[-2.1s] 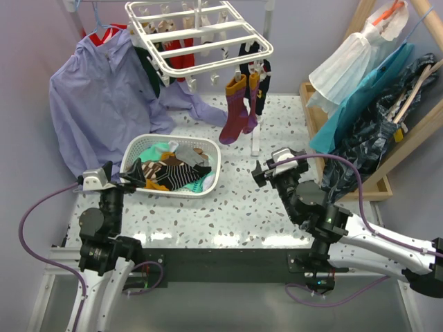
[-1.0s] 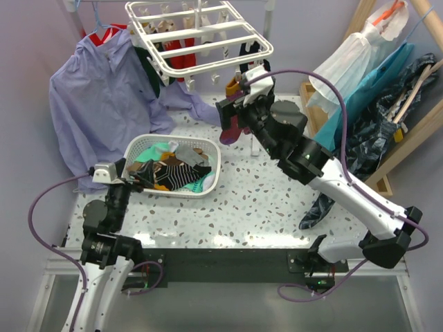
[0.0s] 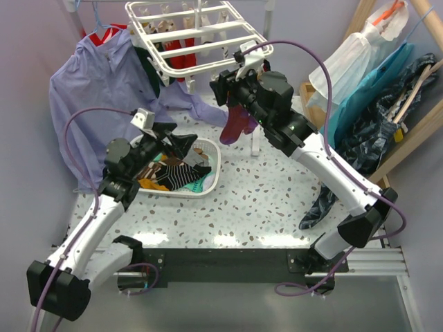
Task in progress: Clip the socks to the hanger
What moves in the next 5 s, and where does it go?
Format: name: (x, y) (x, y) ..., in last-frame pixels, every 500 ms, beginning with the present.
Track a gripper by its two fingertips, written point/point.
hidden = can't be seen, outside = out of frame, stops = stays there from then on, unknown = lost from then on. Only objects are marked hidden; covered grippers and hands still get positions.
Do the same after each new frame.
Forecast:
robot's left gripper: (177, 124)/(196, 134) (189, 110)/(208, 124) (193, 99)/(212, 113) (206, 100)/(224, 119) (213, 83)/(229, 98) (215, 77)/(228, 87) (218, 76)/(226, 81) (221, 77)/(225, 81) (221, 79)/(225, 82) stops
robot's right gripper: (211, 82)/(225, 75) (213, 76)/(225, 72) (221, 73)/(223, 72) (226, 70)/(226, 70) (225, 72)/(225, 72) (224, 73)/(224, 73) (222, 75)/(222, 74) (223, 74)/(226, 73) (219, 76)/(233, 71) (212, 80)/(224, 74) (217, 76)/(219, 75)

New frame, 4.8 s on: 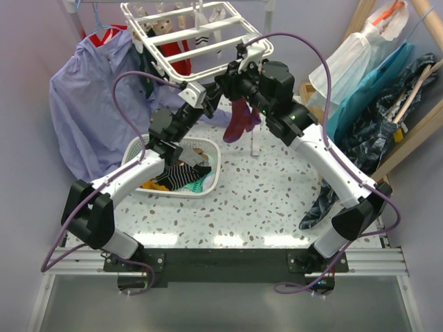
black sock with white stripes: (182, 174) (182, 174) (182, 174) (182, 174) (182, 174) (182, 174) (180, 170) (169, 160) (167, 151) (185, 136) (206, 131)
robot's left gripper: (221, 82)/(225, 85) (211, 88)/(221, 96) (182, 134)/(204, 137) (151, 169)/(170, 157) (151, 179)/(165, 170) (155, 175)/(163, 169) (159, 167)/(159, 167) (161, 140)/(162, 140) (155, 141)/(156, 140) (175, 123)/(176, 123) (197, 119)/(198, 119)

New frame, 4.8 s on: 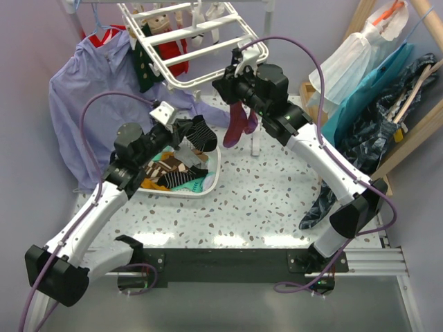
black sock with white stripes: (201, 133) (214, 126) (213, 116) (213, 115) (211, 113) (209, 110) (210, 101) (212, 104) (221, 105) (225, 102) (222, 105)
robot's left gripper: (190, 121)/(191, 121) (203, 111)/(204, 111) (202, 101)/(202, 102) (202, 98)/(203, 99) (202, 95)/(203, 96) (204, 93)/(205, 93) (200, 97)/(206, 101) (185, 93)/(203, 106) (184, 90)/(202, 104) (195, 88)/(208, 99) (208, 85)/(212, 89)
robot's right gripper: (214, 82)/(216, 81) (212, 83)/(214, 82) (211, 84)/(213, 82) (209, 84)/(211, 83) (208, 85)/(210, 84) (206, 86)/(210, 83) (202, 98)/(218, 83) (213, 91)/(233, 81) (228, 85)/(249, 79) (233, 87)/(254, 80) (226, 97)/(243, 84)

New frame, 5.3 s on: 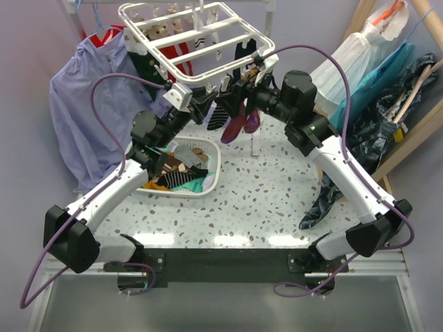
robot's left gripper: (212, 87)/(217, 91) (208, 86)/(214, 89) (209, 86)/(214, 90) (207, 90)/(212, 93) (196, 90)/(208, 99) (197, 90)/(210, 103) (196, 85)/(209, 98) (197, 83)/(207, 97) (205, 88)/(208, 92) (203, 84)/(206, 87) (204, 88)/(207, 90)
robot's right gripper: (215, 99)/(231, 87) (210, 93)/(225, 85) (207, 84)/(220, 79) (206, 88)/(213, 85) (214, 85)/(221, 83) (215, 85)/(222, 82) (218, 83)/(225, 80) (217, 84)/(225, 80) (214, 87)/(222, 82) (213, 86)/(225, 79) (202, 88)/(217, 84)

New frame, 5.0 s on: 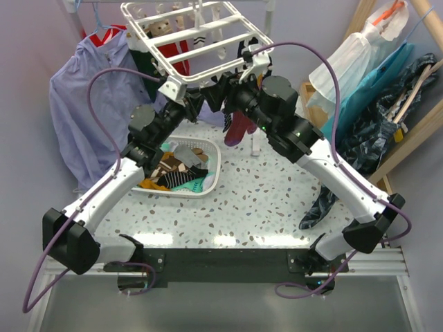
robot's left gripper: (204, 88)/(207, 90) (202, 89)/(206, 91) (204, 93)/(207, 95) (202, 95)/(205, 97) (194, 92)/(208, 103) (195, 88)/(208, 101) (198, 86)/(207, 96) (201, 89)/(204, 92) (199, 91)/(202, 94) (200, 93)/(203, 96) (201, 94)/(204, 97)
robot's right gripper: (202, 88)/(217, 84) (200, 89)/(213, 87) (203, 84)/(214, 83) (207, 84)/(209, 84) (210, 82)/(210, 82) (207, 83)/(207, 83) (205, 84)/(205, 84) (203, 84)/(207, 83) (199, 87)/(215, 80) (192, 95)/(208, 88) (194, 93)/(203, 89)

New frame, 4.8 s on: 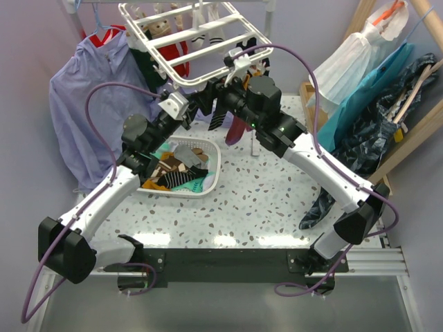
black sock with white stripes: (182, 178) (182, 178) (182, 178) (182, 178) (182, 178) (182, 178) (183, 178) (183, 176) (182, 165) (184, 168) (177, 163)
robot's left gripper: (200, 93)/(204, 96) (200, 94)/(205, 98) (189, 90)/(204, 101) (164, 126)/(186, 132) (161, 168)/(182, 167) (171, 174)/(187, 170) (172, 177)/(183, 171) (175, 176)/(177, 175) (169, 152)/(169, 152) (183, 159)/(185, 159) (172, 154)/(172, 154)

